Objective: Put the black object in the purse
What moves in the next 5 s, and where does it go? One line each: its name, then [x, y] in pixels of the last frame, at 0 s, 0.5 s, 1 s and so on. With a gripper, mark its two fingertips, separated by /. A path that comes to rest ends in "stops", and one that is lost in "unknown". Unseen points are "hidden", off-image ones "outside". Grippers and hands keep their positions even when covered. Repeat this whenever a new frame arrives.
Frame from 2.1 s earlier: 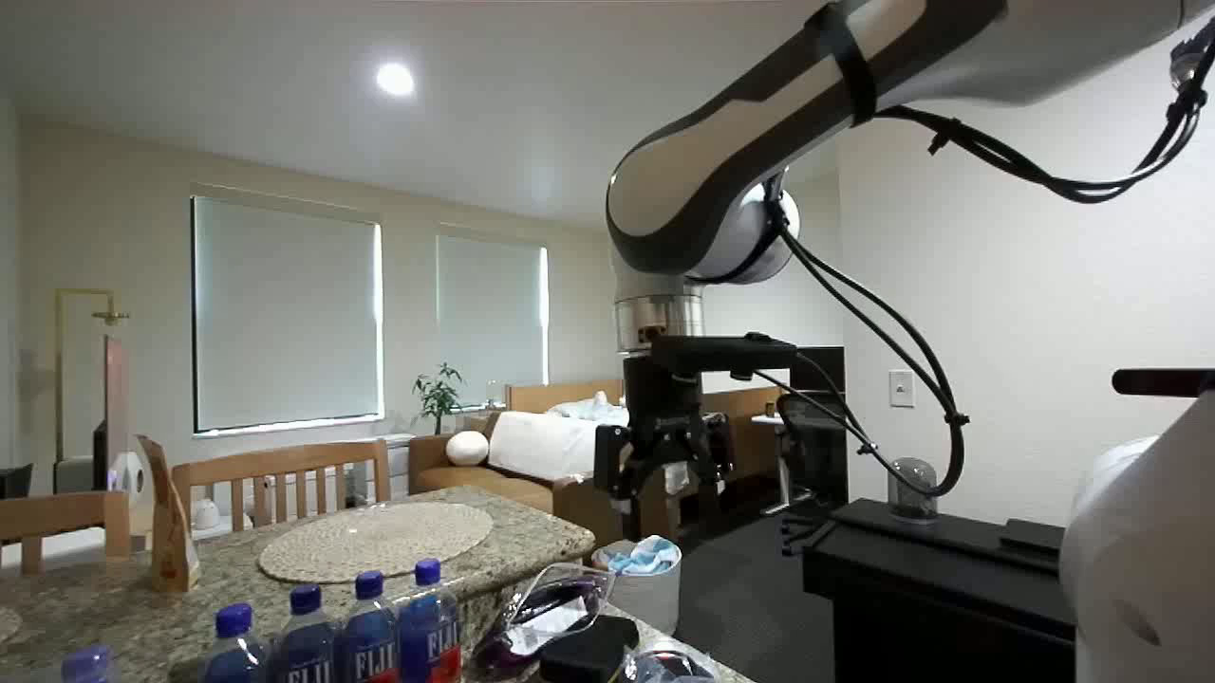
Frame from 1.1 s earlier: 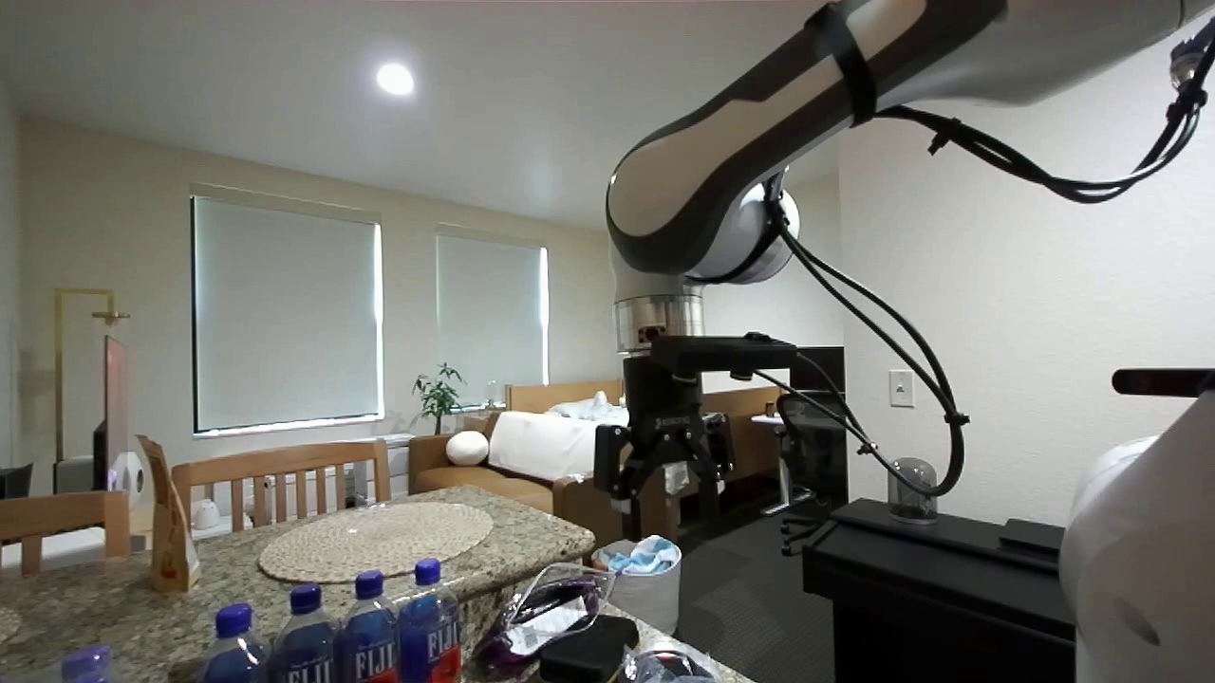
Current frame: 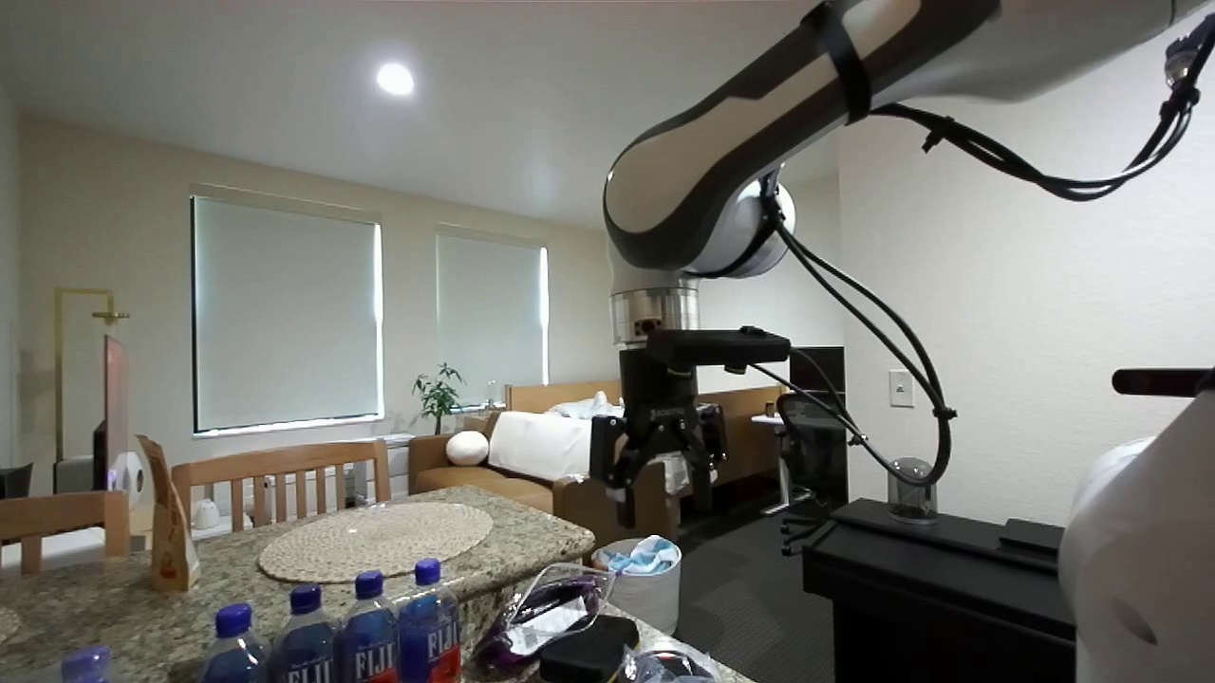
gripper: [702, 509]/[632, 527] [668, 504]/[598, 523] [592, 532]/[513, 565] [484, 610]/[373, 657] [467, 616]/[352, 660] outside outside outside outside outside outside

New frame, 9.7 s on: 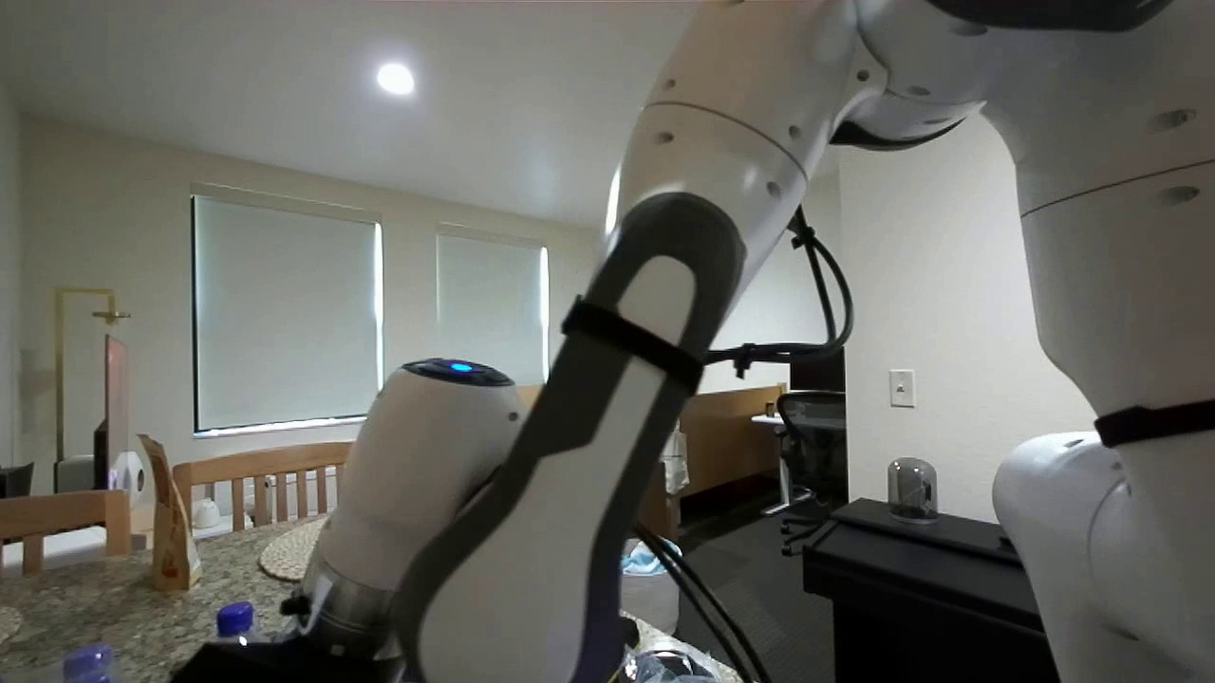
small black oval object: hidden hidden [535, 544] [626, 532] [599, 545] [580, 553] [575, 558] [573, 561] [572, 562] [571, 563] [553, 595]
gripper: outside outside [510, 564]/[506, 561] [647, 529]/[643, 526] [600, 555]/[596, 552] [558, 552]/[554, 549] [565, 561]/[562, 558] [577, 570]/[574, 567] [579, 575]/[576, 572] [573, 571]/[570, 567] [534, 605]/[531, 601]

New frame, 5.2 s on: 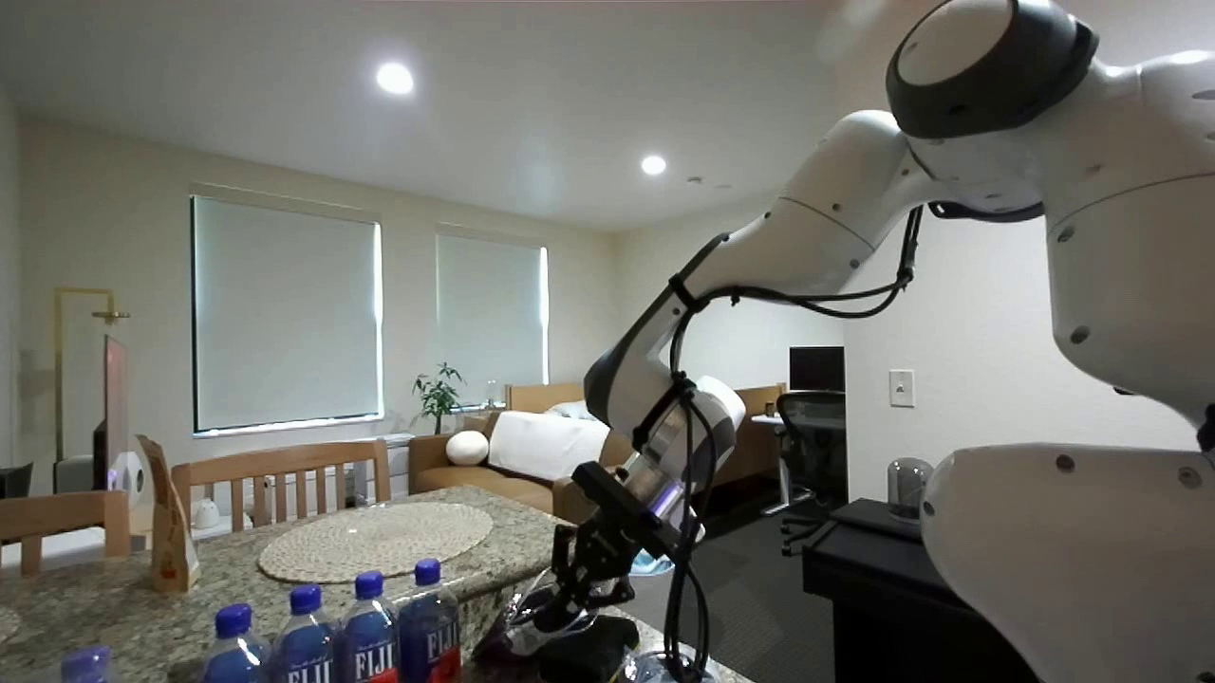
small black oval object: [556, 613] [553, 631] [555, 627] [562, 610] [558, 606] [543, 599] [532, 590] [526, 595] [529, 621] [530, 627] [530, 630]
clear plastic purse: [535, 622] [532, 624] [532, 623] [532, 615] [530, 607] [532, 599] [537, 588] [528, 593] [534, 620] stops
gripper: [550, 620]/[547, 616] [544, 641]/[541, 637] [548, 639]/[545, 636] [555, 615]/[552, 611] [557, 620]/[554, 618] [539, 619]/[530, 611] [534, 602]/[508, 571] [541, 580]/[507, 537] [543, 582]/[503, 541] [569, 582]/[521, 548] [595, 567]/[527, 553]

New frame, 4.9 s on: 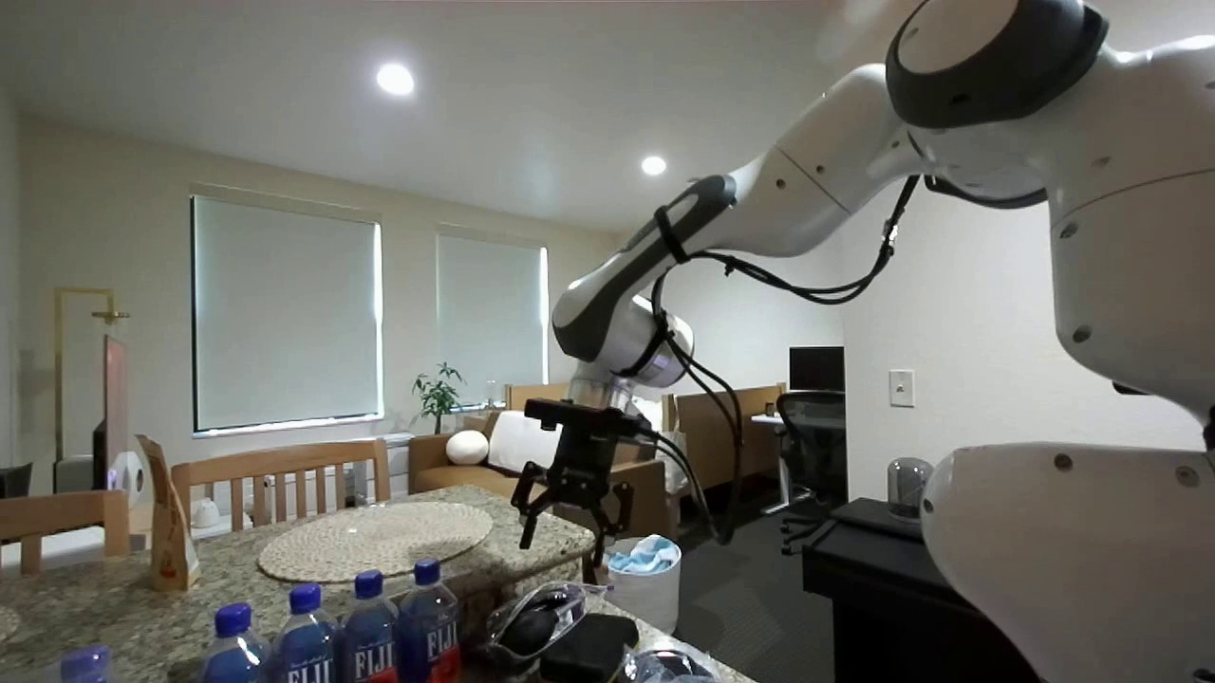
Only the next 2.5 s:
gripper: [594, 568]/[529, 551] [593, 573]/[514, 578] [594, 558]/[517, 599] [578, 518]/[513, 582] [568, 532]/[492, 565] [560, 580]/[482, 593]

